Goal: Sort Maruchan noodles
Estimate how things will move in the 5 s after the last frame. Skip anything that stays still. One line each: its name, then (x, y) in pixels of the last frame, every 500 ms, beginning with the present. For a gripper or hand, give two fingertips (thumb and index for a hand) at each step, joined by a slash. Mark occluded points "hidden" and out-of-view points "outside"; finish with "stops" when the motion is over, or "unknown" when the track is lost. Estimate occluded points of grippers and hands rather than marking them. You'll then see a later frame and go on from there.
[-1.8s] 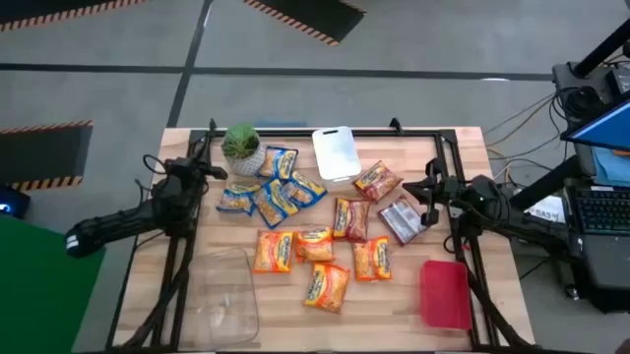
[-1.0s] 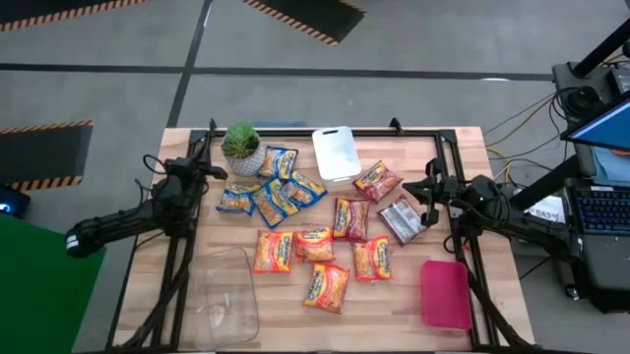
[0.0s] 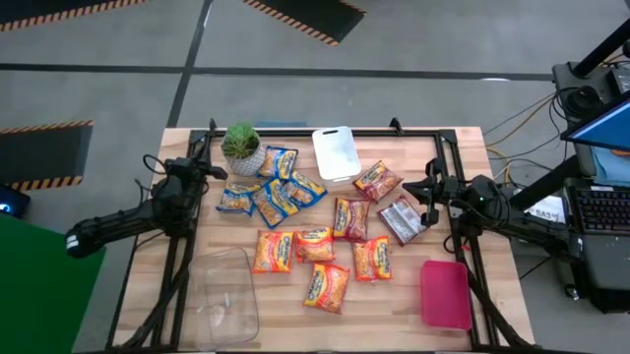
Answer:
robot's left gripper: (206, 146)/(209, 146) (206, 146)/(209, 146) (206, 146)/(209, 146) (206, 146)/(209, 146) (206, 146)/(209, 146) (206, 146)/(209, 146) (206, 146)/(209, 146) (206, 146)/(209, 146) (216, 148)/(218, 148) (222, 153)/(222, 155) (240, 168)/(239, 170)
robot's right gripper: (397, 187)/(397, 187) (397, 187)/(397, 187) (397, 187)/(397, 187) (397, 188)/(397, 187) (397, 188)/(397, 187) (397, 190)/(397, 190) (405, 191)/(405, 191) (393, 187)/(393, 187) (380, 185)/(380, 185) (376, 188)/(376, 188) (375, 188)/(375, 188)

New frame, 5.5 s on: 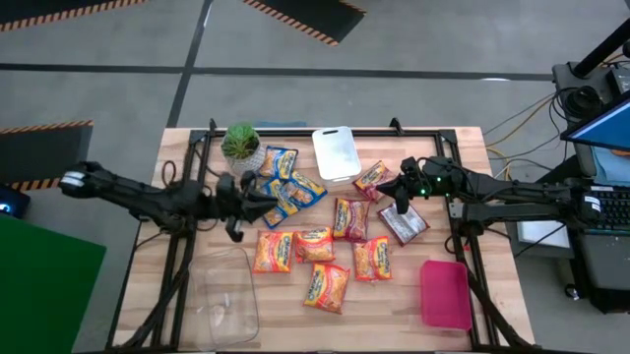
robot's left gripper: (280, 202)/(280, 204) (306, 221)/(306, 224) (331, 236)/(331, 239) (335, 239)/(335, 241) (334, 241)/(335, 244) (334, 243)/(334, 245) (334, 243)/(334, 245) (334, 243)/(334, 245) (334, 243)/(334, 245) (333, 243)/(333, 245) (337, 247)/(337, 250)
robot's right gripper: (375, 188)/(375, 188) (375, 188)/(375, 188) (375, 187)/(375, 187) (375, 187)/(375, 187) (375, 187)/(375, 187) (374, 188)/(375, 186) (372, 200)/(374, 197) (363, 210)/(366, 206) (370, 217)/(376, 213) stops

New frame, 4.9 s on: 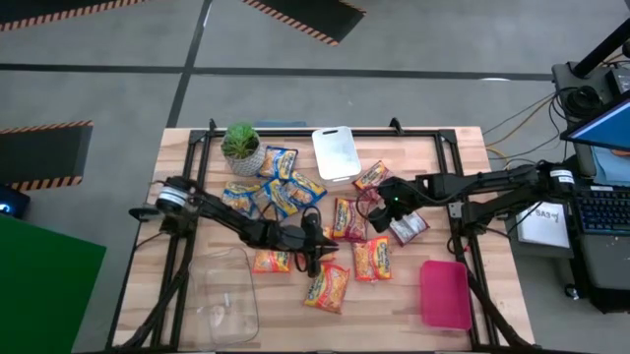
dark red noodle packet: (351, 219) (351, 219) (351, 219) (351, 219) (351, 220) (347, 222) (347, 222) (348, 223) (345, 181) (337, 131) (325, 127)
dark red packet with white label: (403, 220) (403, 220) (403, 220) (403, 220) (401, 220) (393, 222) stops
robot's left gripper: (337, 247)/(337, 249) (338, 241)/(339, 243) (337, 230)/(338, 232) (339, 230)/(339, 233) (338, 232)/(338, 235) (337, 233)/(338, 235) (337, 233)/(338, 235) (333, 235)/(333, 238) (299, 219)/(299, 222) (274, 206)/(274, 209) (275, 208)/(275, 211)
robot's right gripper: (369, 222)/(376, 217) (365, 216)/(372, 211) (364, 211)/(372, 205) (360, 212)/(370, 205) (354, 213)/(365, 206) (341, 221)/(349, 214) (344, 219)/(346, 217) (345, 219)/(345, 218) (343, 177)/(343, 177) (338, 128)/(339, 127) (325, 131)/(325, 130)

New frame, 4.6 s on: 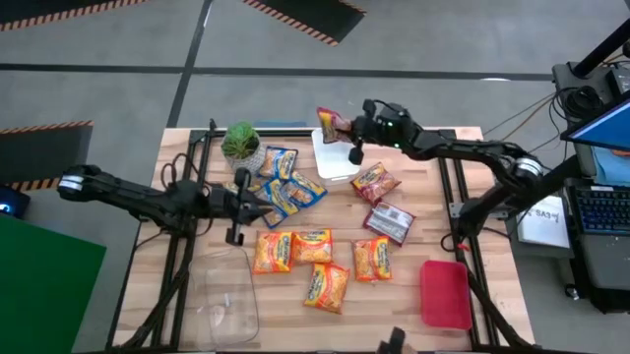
dark red noodle packet: (336, 126) (322, 128) (323, 131) (323, 134) (324, 135) (323, 138) (322, 140) (322, 141) (324, 143) stops
human hand: outside (366, 346)/(373, 332) (365, 343)/(372, 330) (365, 343)/(373, 331) (367, 344)/(375, 330) (368, 342)/(377, 328) (369, 342)/(378, 329) (370, 343)/(380, 332) (372, 345)/(383, 334) (380, 350)/(390, 338) outside
robot's right gripper: (336, 128)/(336, 127) (323, 129)/(324, 128) (324, 131)/(325, 130) (327, 134)/(328, 133) (328, 133)/(329, 132) (327, 135)/(330, 130) (329, 135)/(332, 129) (330, 132)/(331, 128) (332, 133)/(333, 132) (336, 131)/(338, 127) (343, 133)/(344, 131)

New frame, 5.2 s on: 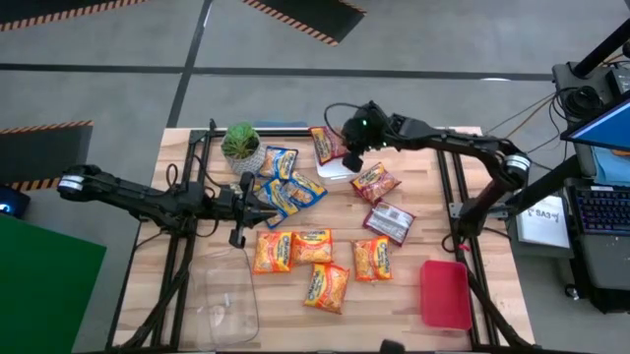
robot's left gripper: (278, 210)/(277, 213) (278, 210)/(278, 213) (281, 212)/(280, 214) (299, 216)/(299, 218) (296, 229)/(297, 231) (292, 235)/(294, 237) (289, 231)/(291, 233) (286, 211)/(296, 219) (284, 211)/(294, 220) (284, 212)/(292, 219) (288, 216)/(288, 217)
robot's right gripper: (342, 145)/(342, 143) (344, 179)/(344, 178) (361, 186)/(361, 184) (370, 195)/(370, 193) stops

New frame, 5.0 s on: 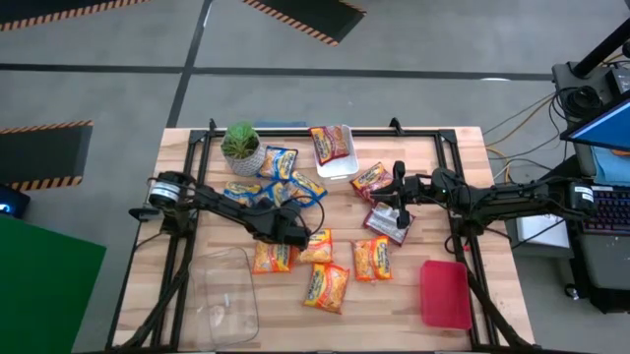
blue noodle packet: (276, 205) (279, 214) (297, 229) (288, 252) (244, 266) (231, 267) (228, 265) (226, 264) (227, 269) (226, 293) (226, 294)
robot's left gripper: (288, 216)/(288, 217) (293, 217)/(293, 217) (297, 230)/(297, 231) (290, 249)/(290, 249) (234, 265)/(234, 265) (216, 275)/(216, 275) (213, 262)/(213, 262) (220, 252)/(220, 252) (223, 242)/(225, 247) (251, 226)/(253, 232) (296, 253)/(297, 259)

